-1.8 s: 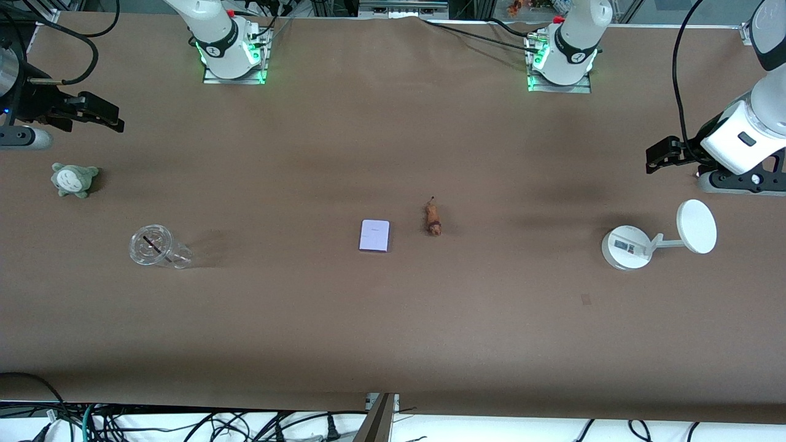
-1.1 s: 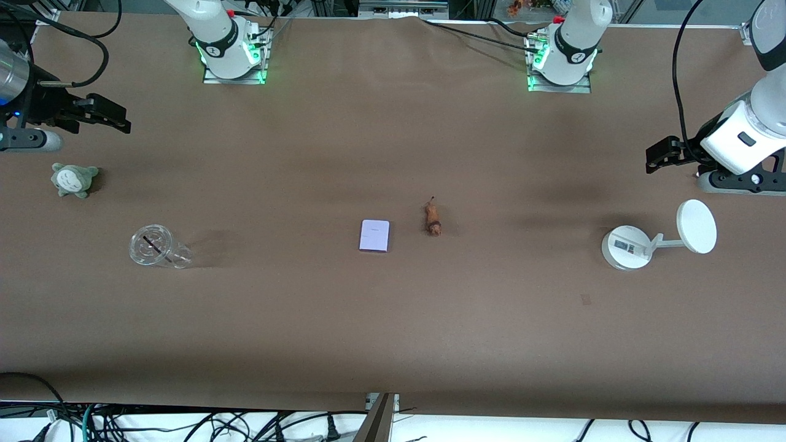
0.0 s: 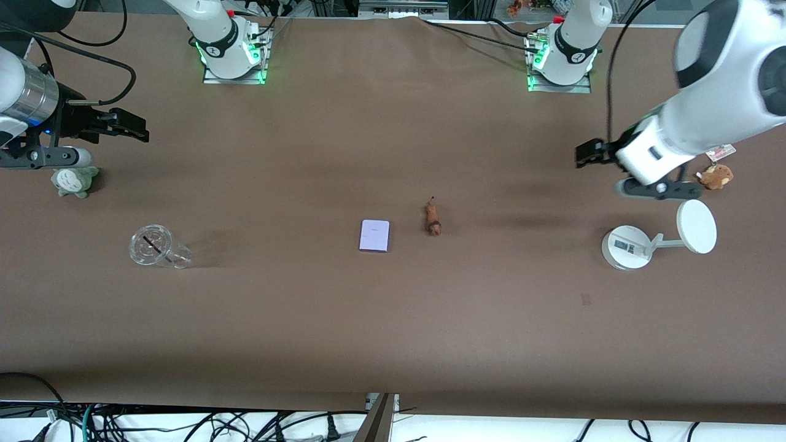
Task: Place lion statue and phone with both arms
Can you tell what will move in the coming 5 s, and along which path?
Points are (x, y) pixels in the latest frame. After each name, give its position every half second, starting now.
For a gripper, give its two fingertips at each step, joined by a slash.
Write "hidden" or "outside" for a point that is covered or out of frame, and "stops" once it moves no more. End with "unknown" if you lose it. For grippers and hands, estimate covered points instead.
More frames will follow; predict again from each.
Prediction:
brown lion statue: (434, 217) (434, 217) (434, 217) (434, 217) (434, 217) (468, 210) (512, 200) (571, 217) (586, 236) (581, 241) (578, 242)
robot's left gripper: (580, 162)/(623, 166) (488, 190)/(527, 192) (431, 206)/(464, 212) (423, 214)/(453, 221) (421, 220)/(441, 225) (429, 227)/(440, 230) (494, 206)/(508, 209) (571, 218)/(584, 221) (574, 241)/(585, 244) (572, 244)/(583, 247) (564, 244)/(584, 250)
robot's right gripper: (100, 139)/(145, 138) (100, 139)/(145, 138) (100, 139)/(145, 138) (100, 139)/(145, 138) (100, 139)/(145, 138) (100, 139)/(145, 138) (101, 140)/(147, 138) (141, 142)/(186, 142) (232, 175)/(273, 178) (301, 209)/(338, 212) (336, 230)/(369, 233)

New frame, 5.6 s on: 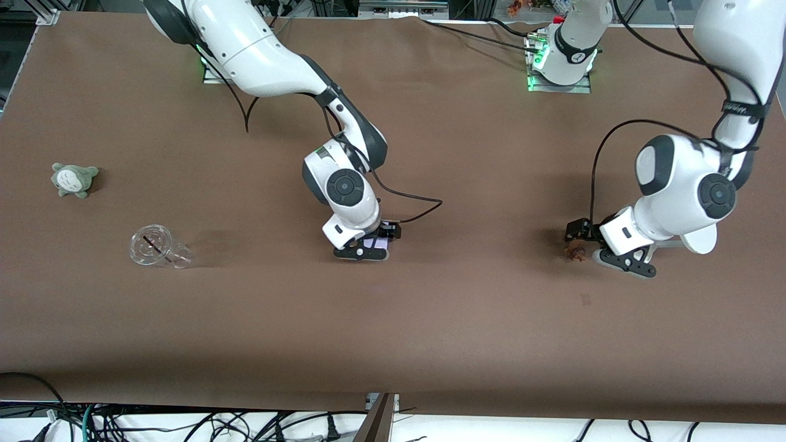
lavender folded phone: (375, 236) (375, 236) (365, 231) (303, 206) (211, 205) (213, 239) (219, 251) (224, 260) stops
robot's left gripper: (567, 238)/(599, 250) (600, 209)/(638, 219) (639, 169)/(686, 176) (663, 167)/(714, 171) (670, 154)/(724, 157) (667, 154)/(720, 157) (658, 158)/(710, 162) stops
robot's right gripper: (358, 236)/(389, 238) (360, 241)/(391, 241) (353, 240)/(381, 242) (277, 212)/(312, 213) (189, 217)/(225, 211) (198, 251)/(229, 246) (209, 266)/(238, 261) (207, 269)/(240, 263) (187, 234)/(224, 229) (140, 151)/(184, 147) (110, 130)/(157, 129)

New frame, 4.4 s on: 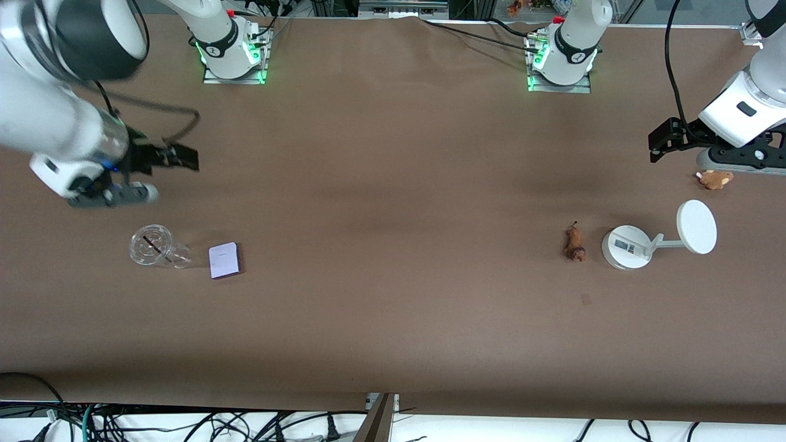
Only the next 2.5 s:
robot's right gripper: (153, 172)/(195, 168) (109, 127)/(156, 126) (114, 133)/(161, 132) (110, 132)/(157, 131) (96, 126)/(143, 126) (111, 127)/(157, 126)

